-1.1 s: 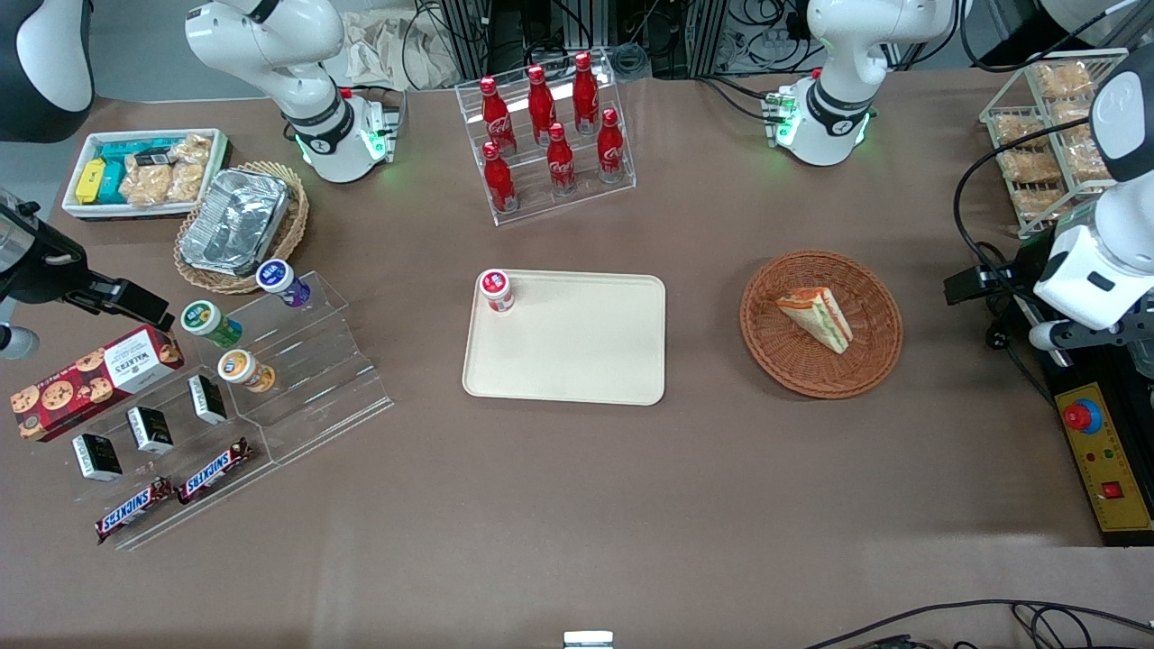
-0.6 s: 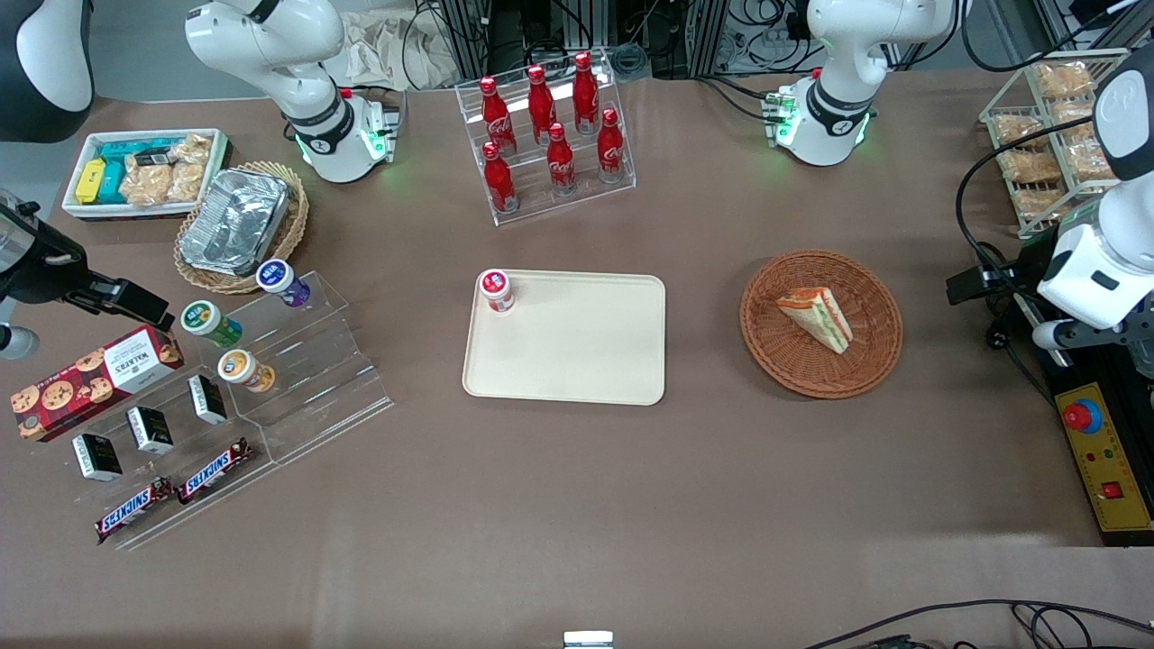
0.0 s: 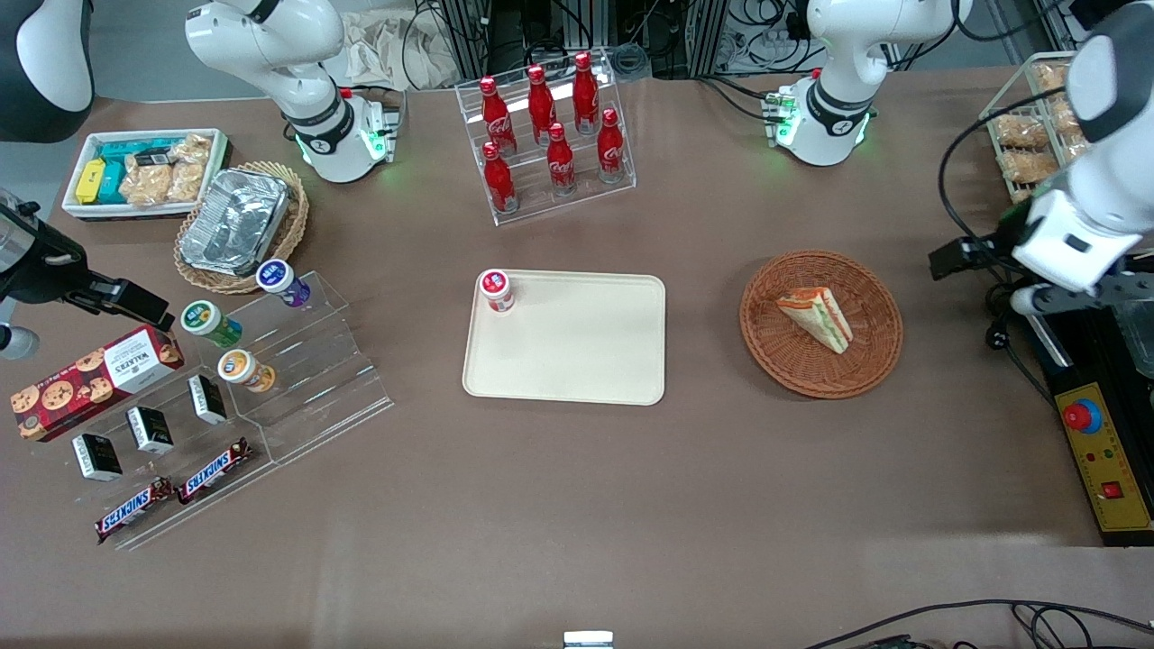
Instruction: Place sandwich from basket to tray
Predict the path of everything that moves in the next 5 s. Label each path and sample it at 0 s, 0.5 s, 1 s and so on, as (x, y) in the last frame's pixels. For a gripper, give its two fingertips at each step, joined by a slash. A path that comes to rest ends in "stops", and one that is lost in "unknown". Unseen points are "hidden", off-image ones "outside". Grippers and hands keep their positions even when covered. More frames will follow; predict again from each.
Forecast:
wrapped triangular sandwich: (817, 317) (817, 317) (817, 317) (817, 317) (817, 317) (817, 317) (817, 319) (827, 317) (849, 307) (819, 296) (722, 300)
gripper: (935, 276)/(1000, 265) (863, 278)/(918, 264) (837, 290)/(882, 269) (826, 312)/(862, 282) (814, 318)/(848, 286) (799, 324)/(831, 294) (801, 318)/(819, 302) (821, 308)/(829, 300) (854, 303)/(862, 298) (817, 270)/(828, 266) (706, 267)/(716, 267)

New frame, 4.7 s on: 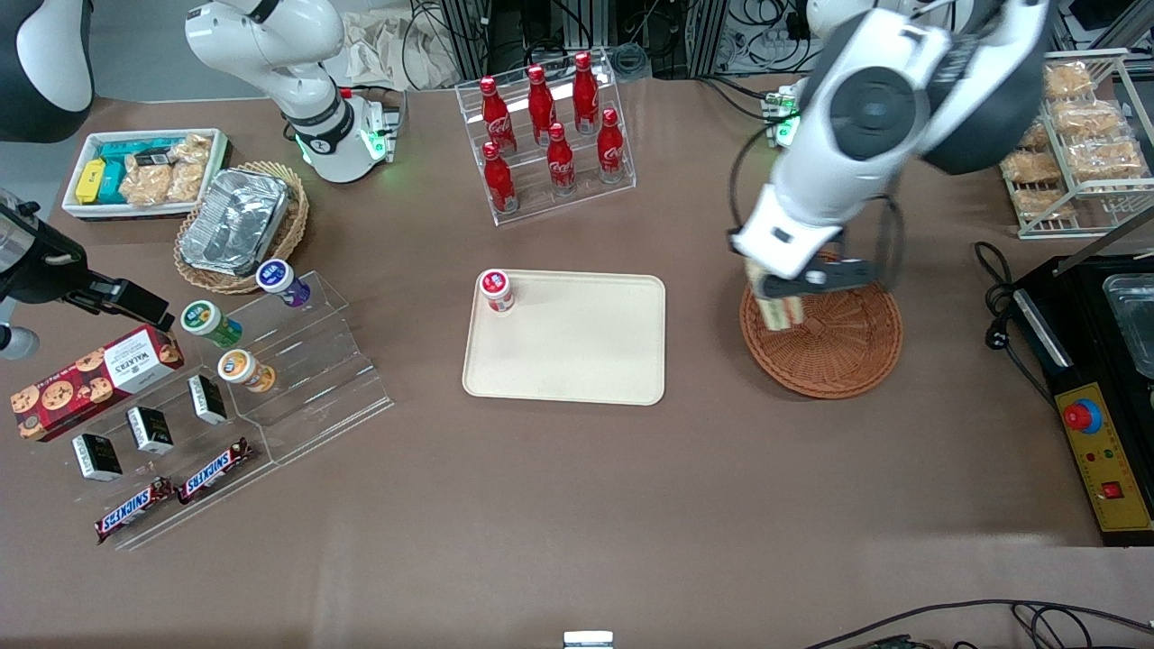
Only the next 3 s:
wrapped triangular sandwich: (777, 288) (669, 312) (654, 325) (646, 332) stops
gripper: (759, 257)/(770, 256) (656, 284)/(665, 284) (637, 301)/(645, 303) (629, 308)/(657, 312) (660, 302)/(713, 304) (762, 304)/(821, 292) (831, 293)/(894, 277)

